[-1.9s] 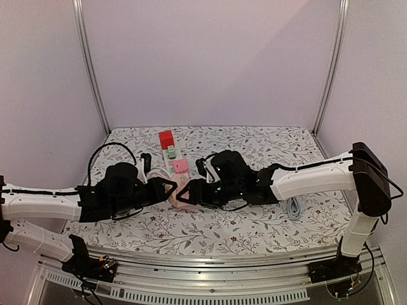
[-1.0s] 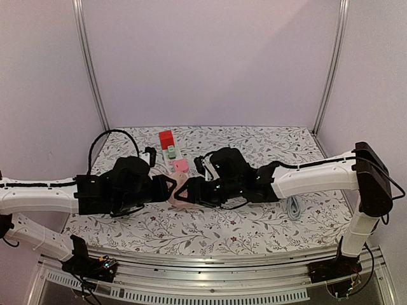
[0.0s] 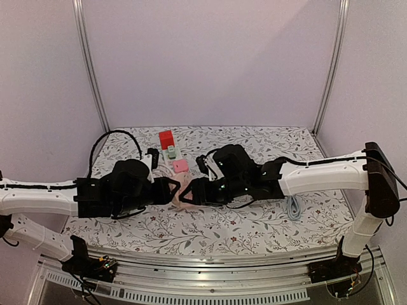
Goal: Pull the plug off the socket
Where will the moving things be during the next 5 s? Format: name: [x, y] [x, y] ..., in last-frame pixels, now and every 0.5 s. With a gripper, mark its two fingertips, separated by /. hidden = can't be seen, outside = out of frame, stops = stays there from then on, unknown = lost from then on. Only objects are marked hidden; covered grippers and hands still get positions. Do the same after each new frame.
round pink socket: [181, 190] [181, 188] [179, 186] [179, 184] [177, 187] [175, 188] [176, 188] [178, 187] [179, 187] [176, 188] [170, 191]
light pink cube adapter: [191, 194] [192, 192] [190, 190] [189, 188] [187, 191] [186, 192] [187, 192] [189, 190] [190, 190] [201, 186] [222, 177]
robot's left gripper: [173, 186]/[179, 185] [172, 184]/[178, 183] [169, 182]/[176, 182] [169, 179]/[176, 179] [168, 182]/[174, 182] [164, 185]/[170, 185] [165, 185]/[170, 184] [169, 182]/[175, 182] [170, 183]/[177, 183] [167, 183]/[173, 184] [158, 186]/[164, 185]
robot's right gripper: [180, 199]/[193, 201] [182, 197]/[195, 197] [179, 194]/[193, 196] [179, 191]/[194, 194] [178, 193]/[193, 196] [175, 197]/[188, 198] [176, 196]/[190, 197] [179, 193]/[194, 196] [181, 193]/[197, 196] [188, 189]/[202, 191] [214, 177]/[229, 180]

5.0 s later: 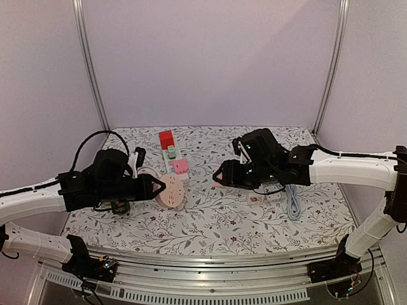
round pink socket: [170, 191] [145, 185] [141, 182] [141, 183] [143, 184] [146, 186] stops
light pink cube adapter: [222, 177] hidden [243, 186] [243, 190] [243, 196] [242, 205] stops
robot's left gripper: [158, 186]/[164, 185] [134, 182]/[140, 179] [130, 178]/[135, 175] [132, 179]/[136, 176] [133, 178]/[138, 175] [127, 178]/[139, 171] [118, 165]/[134, 155] [120, 184]/[134, 173] [122, 186]/[136, 175] [124, 189]/[138, 178] [125, 188]/[139, 177]
robot's right gripper: [214, 177]/[229, 180] [232, 184]/[247, 185] [235, 187]/[250, 188] [234, 190]/[249, 190] [233, 191]/[250, 191] [228, 189]/[249, 188] [225, 176]/[246, 176] [204, 180]/[221, 180] [191, 194]/[204, 192] [182, 196]/[190, 195] [181, 198]/[184, 198]

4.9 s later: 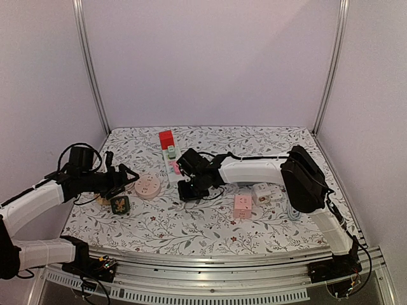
light pink cube adapter: [242, 207] [242, 207] [242, 207] hidden hidden hidden hidden hidden hidden [251, 207] [251, 207]
white power strip: [174, 161] [174, 161] [179, 168] [193, 183] [206, 195] [211, 198] [209, 199] stops
red cube adapter: [166, 139] [166, 139] [169, 145] [180, 159] [190, 169] [193, 173] stops
small green plug: [171, 152] [171, 152] [177, 158] [191, 173] [204, 184] [208, 187] [208, 188] [207, 188] stops
flat bright pink plug: [181, 166] [181, 166] [188, 173] [206, 187] [222, 198] [227, 202] [226, 203] [225, 204] [224, 206] [222, 207] [215, 207]
robot's left gripper: [125, 188]/[139, 177] [125, 188]/[139, 177] [125, 189]/[139, 178] [129, 191]/[144, 180] [140, 193]/[157, 184] [150, 190]/[168, 182] [151, 190]/[169, 182] [151, 188]/[168, 181] [151, 189]/[168, 182] [153, 190]/[171, 183] [149, 191]/[166, 183]
robot's right gripper: [181, 199]/[185, 198] [182, 198]/[183, 198] [195, 205]/[196, 205] [220, 222]/[222, 221] [241, 234]/[243, 234] [241, 234]/[251, 230] [228, 210]/[242, 205] [222, 202]/[235, 200] [219, 201]/[233, 199] [212, 205]/[226, 204] [196, 203]/[210, 202]

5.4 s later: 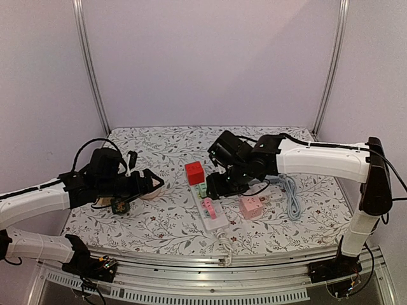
white power strip: [205, 201] [205, 201] [204, 201] [201, 201] [198, 201] [191, 202] [185, 203] [182, 204] stops
red cube adapter: [195, 173] [195, 173] [193, 173] [190, 173] [186, 173] [179, 173] [172, 173] stops
small green plug: [203, 189] hidden hidden hidden [195, 189] [188, 189] [180, 189] [178, 192] stops
flat bright pink plug: [210, 208] [211, 208] [210, 208] [208, 208] [204, 207] [197, 206] [190, 206] [185, 200] [207, 190] [225, 188] [234, 190]
robot's left gripper: [146, 191]/[163, 183] [145, 190]/[163, 182] [141, 193]/[158, 184] [140, 193]/[157, 184] [142, 196]/[159, 185] [152, 199]/[165, 187] [167, 209]/[179, 199] [167, 213]/[176, 202] [159, 204]/[168, 195] [138, 193]/[148, 182] [139, 196]/[149, 185]
robot's right gripper: [207, 195]/[223, 192] [206, 205]/[216, 201] [205, 210]/[213, 207] [209, 212]/[212, 211] [195, 211]/[198, 211] [184, 209]/[187, 209] [184, 209]/[187, 209] [177, 197]/[180, 198] [198, 192]/[202, 193] [228, 182]/[231, 182] [229, 193]/[232, 193]

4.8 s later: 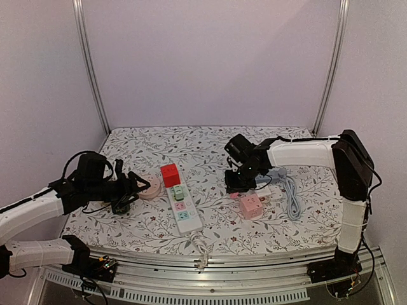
white power strip: [182, 205] [182, 205] [182, 205] [182, 205] [182, 205] [182, 205] [182, 205] [182, 205] [182, 204] [184, 206] [194, 216]
red cube adapter: [170, 175] [170, 175] [170, 175] [170, 175] [170, 175] [170, 175] [170, 175] [170, 175] [169, 175] [170, 178] [173, 190]
robot's left gripper: [138, 196]/[149, 185] [139, 197]/[150, 186] [139, 197]/[150, 185] [140, 197]/[151, 185] [141, 197]/[152, 185] [139, 198]/[152, 187] [138, 201]/[152, 191] [137, 206]/[151, 195] [136, 206]/[151, 195] [134, 202]/[150, 193] [134, 198]/[149, 192]
robot's right gripper: [228, 191]/[232, 191] [232, 191]/[235, 191] [233, 191]/[241, 191] [235, 190]/[246, 190] [238, 177]/[254, 177] [200, 179]/[220, 177] [183, 195]/[201, 192] [170, 193]/[185, 190] [174, 193]/[181, 191] [174, 194]/[180, 192] [187, 208]/[192, 204]

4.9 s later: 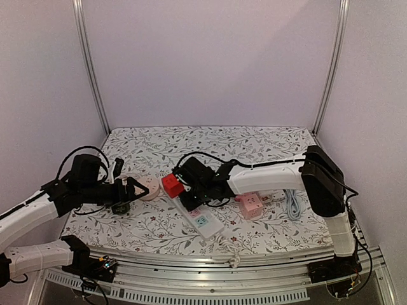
white power strip: [192, 212] [198, 227] [201, 233] [201, 233] [201, 233] [201, 232] [202, 232] [203, 233] [205, 233] stops
red cube adapter: [172, 185] [175, 206] [174, 212] [175, 212] [175, 212] [176, 212] [176, 212] [178, 212] [179, 213] stops
robot's left gripper: [133, 198]/[148, 191] [142, 199]/[158, 201] [152, 205]/[172, 211] [162, 205]/[181, 213] [167, 208]/[182, 215] [168, 207]/[182, 214] [169, 206]/[182, 213] [170, 206]/[184, 214] [171, 207]/[185, 214] stops
robot's right gripper: [183, 202]/[188, 199] [191, 221]/[195, 217] [190, 228]/[196, 223] [189, 226]/[199, 218] [193, 225]/[201, 220] [195, 224]/[200, 220] [196, 222]/[201, 219] [195, 226]/[200, 222] [197, 227]/[202, 222] [199, 224]/[204, 220] [199, 227]/[204, 222]

